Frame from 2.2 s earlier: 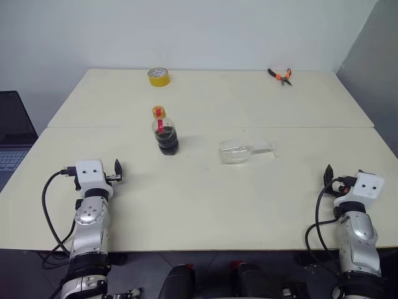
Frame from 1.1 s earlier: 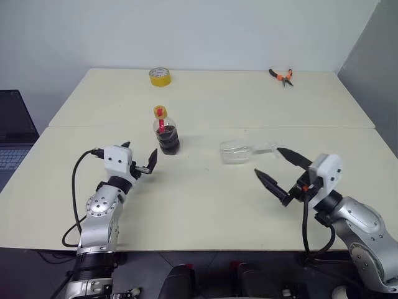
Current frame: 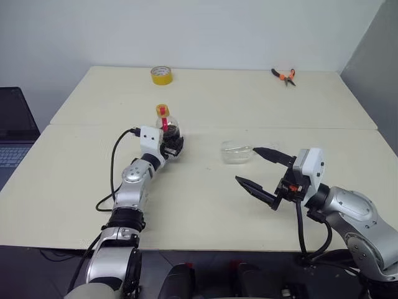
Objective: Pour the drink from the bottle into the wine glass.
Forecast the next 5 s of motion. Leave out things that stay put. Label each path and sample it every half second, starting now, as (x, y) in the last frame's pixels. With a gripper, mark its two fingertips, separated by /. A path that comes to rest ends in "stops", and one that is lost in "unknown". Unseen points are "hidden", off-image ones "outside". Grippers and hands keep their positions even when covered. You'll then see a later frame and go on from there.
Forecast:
plastic bottle of dark drink: (166, 131) (175, 133) (192, 143) (221, 167) (226, 169) (230, 172) (231, 173) (234, 176) (235, 171) stops
yellow bottle cap: (160, 111) (170, 114) (190, 124) (226, 148) (233, 151) (237, 154) (239, 155) (242, 159) (242, 153) (243, 151) (245, 151)
left gripper: (159, 131)/(183, 137) (169, 131)/(190, 136) (185, 139)/(203, 145) (217, 161)/(233, 172) (223, 165)/(237, 177) (227, 167)/(241, 179) (229, 168)/(242, 180) (231, 170)/(244, 183) (231, 166)/(244, 179) (233, 164)/(245, 178) (235, 164)/(247, 178)
right gripper: (235, 176)/(252, 149) (234, 174)/(252, 147) (232, 166)/(253, 140) (224, 151)/(249, 131) (217, 156)/(240, 137) (226, 156)/(240, 144) (230, 158)/(239, 148) (239, 167)/(243, 148) (227, 161)/(246, 140) (228, 156)/(249, 140) (233, 153)/(249, 142)

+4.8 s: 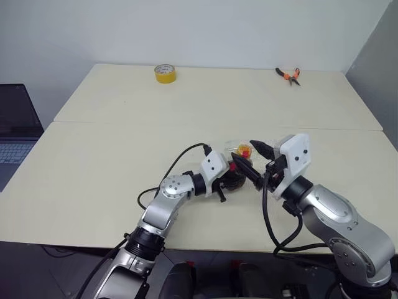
yellow bottle cap: (244, 151) (246, 151) (251, 154) (251, 152) (254, 151) (250, 152) (251, 152) (252, 152) (252, 152) (252, 151) (251, 145)
right gripper: (231, 153)/(250, 141) (236, 154)/(247, 145) (248, 163)/(251, 146) (240, 154)/(263, 130) (237, 144)/(263, 125) (256, 166)/(279, 146) (248, 158)/(272, 138) (247, 157)/(270, 138) (244, 155)/(262, 140) (241, 154)/(254, 143) (240, 146)/(254, 140)

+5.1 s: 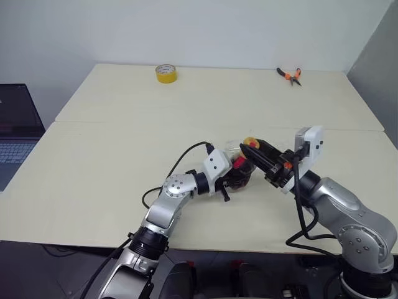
plastic bottle of dark drink: (242, 168) (244, 170) (246, 169) (232, 159) (213, 147) (188, 136) (167, 129) (158, 128) stops
yellow bottle cap: (251, 144) (302, 134) (322, 182) hidden hidden hidden hidden hidden hidden hidden hidden
left gripper: (237, 163)/(251, 176) (239, 166)/(252, 178) (241, 164)/(256, 177) (225, 156)/(242, 167) (205, 146)/(224, 155) (178, 137)/(198, 142) (158, 131)/(177, 133) (149, 131)/(171, 132) (149, 140)/(177, 143) (171, 154)/(192, 168) (185, 150)/(203, 170)
right gripper: (239, 144)/(254, 139) (289, 131)/(307, 129) (312, 179)/(328, 179) (281, 186)/(298, 175) (248, 189)/(265, 163) (229, 185)/(244, 154) (212, 177)/(226, 145) (209, 178)/(222, 145) (222, 183)/(236, 151) (257, 169)/(276, 146) (261, 160)/(273, 144)

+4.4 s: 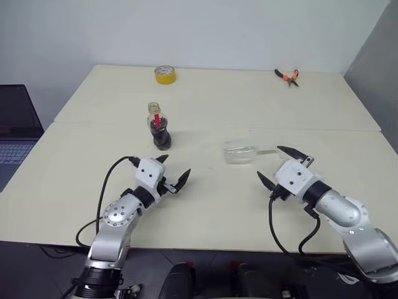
clear wine glass: (248, 151) (248, 151) (248, 151) (253, 141) (229, 129) (220, 126) (228, 133) (227, 133) (226, 132) (228, 133) (231, 132)
left gripper: (168, 154)/(190, 168) (182, 151)/(200, 170) (197, 148)/(211, 171) (191, 145)/(206, 167) (179, 145)/(193, 167) (174, 142)/(189, 165) (176, 141)/(191, 163) (180, 135)/(196, 159) (179, 126)/(198, 149) (164, 137)/(186, 155) (141, 139)/(169, 149)
right gripper: (257, 171)/(277, 146) (260, 162)/(273, 144) (263, 153)/(270, 142) (267, 145)/(271, 138) (232, 145)/(237, 142) (218, 143)/(225, 141) (216, 152)/(228, 147) (216, 160)/(234, 146) (225, 178)/(243, 158) (235, 181)/(253, 155) (233, 180)/(250, 151)

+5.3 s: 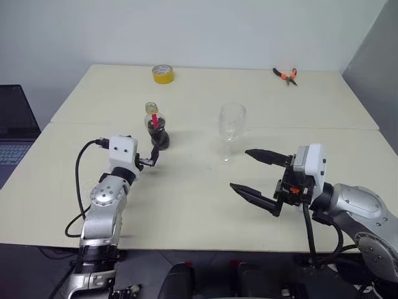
plastic bottle of dark drink: (158, 127) (158, 127) (158, 127) (173, 110) (187, 94) (197, 88) (202, 89) (205, 91) (207, 91) (207, 87) (208, 85)
left gripper: (129, 135)/(159, 138) (136, 131)/(165, 133) (147, 128)/(175, 132) (162, 112)/(186, 118) (177, 96)/(197, 104) (187, 89)/(205, 98) (194, 88)/(209, 100) (198, 87)/(210, 100) (201, 84)/(210, 99) (204, 79)/(206, 95) (206, 77)/(204, 94)
right gripper: (229, 183)/(245, 152) (228, 182)/(243, 149) (226, 182)/(241, 148) (229, 174)/(248, 144) (232, 167)/(255, 140) (235, 158)/(260, 134) (235, 149)/(261, 128) (232, 143)/(259, 124) (224, 135)/(252, 118) (222, 131)/(250, 115) (221, 128)/(249, 112)

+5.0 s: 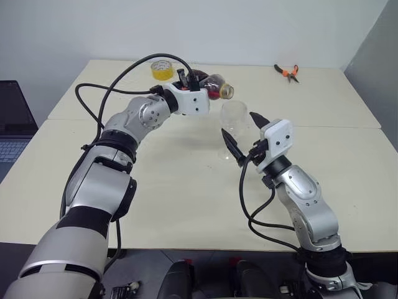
plastic bottle of dark drink: (208, 85) (209, 85) (210, 83) (211, 80) (210, 79) (210, 77) (209, 77) (209, 79) (206, 79) (179, 98) (154, 118)
left gripper: (206, 77)/(204, 94) (209, 76)/(204, 93) (211, 76)/(205, 92) (211, 72)/(204, 89) (209, 70)/(203, 87) (208, 68)/(203, 86) (207, 66)/(202, 85) (206, 70)/(203, 88) (199, 71)/(205, 88) (169, 96)/(184, 105) (144, 120)/(164, 122)
right gripper: (221, 128)/(249, 112) (223, 130)/(251, 114) (224, 131)/(252, 116) (224, 132)/(252, 116) (224, 132)/(252, 117) (224, 133)/(252, 117) (224, 133)/(252, 117) (224, 134)/(251, 118) (221, 135)/(248, 118) (212, 157)/(235, 134) (205, 176)/(225, 148)

